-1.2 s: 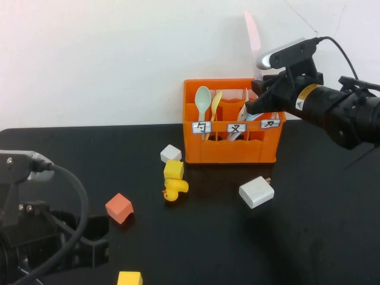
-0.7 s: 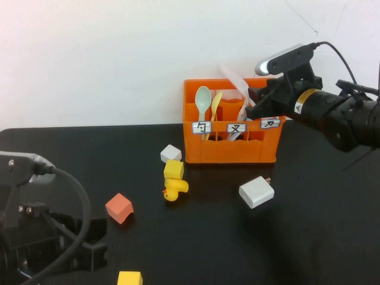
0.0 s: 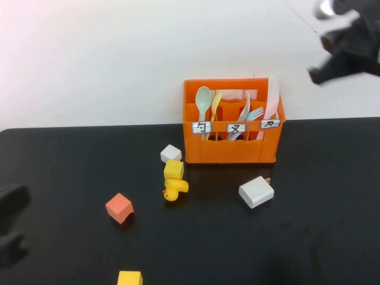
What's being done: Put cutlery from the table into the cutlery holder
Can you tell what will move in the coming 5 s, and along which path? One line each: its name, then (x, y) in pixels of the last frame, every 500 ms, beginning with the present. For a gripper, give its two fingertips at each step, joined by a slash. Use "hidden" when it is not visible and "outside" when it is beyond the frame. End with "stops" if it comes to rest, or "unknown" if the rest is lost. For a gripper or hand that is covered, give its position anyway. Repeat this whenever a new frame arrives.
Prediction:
robot's left gripper: (31, 193)/(31, 193) (7, 247)/(7, 247) (9, 251)/(9, 251) (9, 250)/(9, 250) (9, 250)/(9, 250) outside outside stops
robot's right gripper: (325, 41)/(326, 40) outside outside outside outside outside outside outside outside outside outside

